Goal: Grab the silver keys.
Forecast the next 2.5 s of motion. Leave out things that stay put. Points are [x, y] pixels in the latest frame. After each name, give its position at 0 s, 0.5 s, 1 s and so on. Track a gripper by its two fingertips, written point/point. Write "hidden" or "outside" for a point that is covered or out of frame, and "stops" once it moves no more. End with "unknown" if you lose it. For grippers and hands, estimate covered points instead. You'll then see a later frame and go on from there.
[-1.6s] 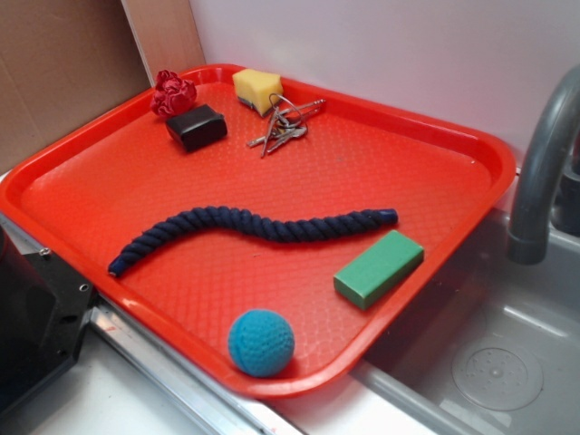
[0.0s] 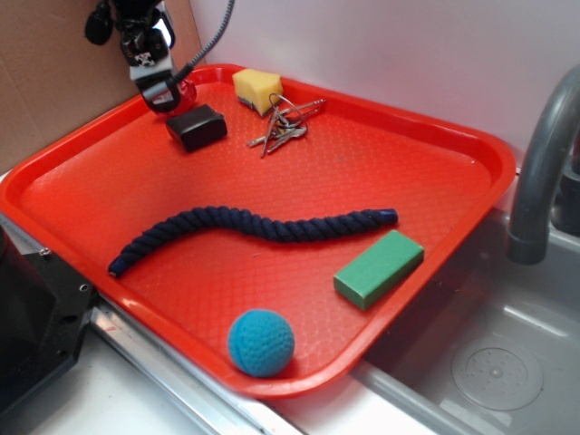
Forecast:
robot's right gripper: [175, 35]/[183, 77] [212, 53]/[217, 97] [265, 61]/[264, 109] [294, 73]/[291, 118] [297, 86]/[296, 115] [293, 96]/[292, 109]

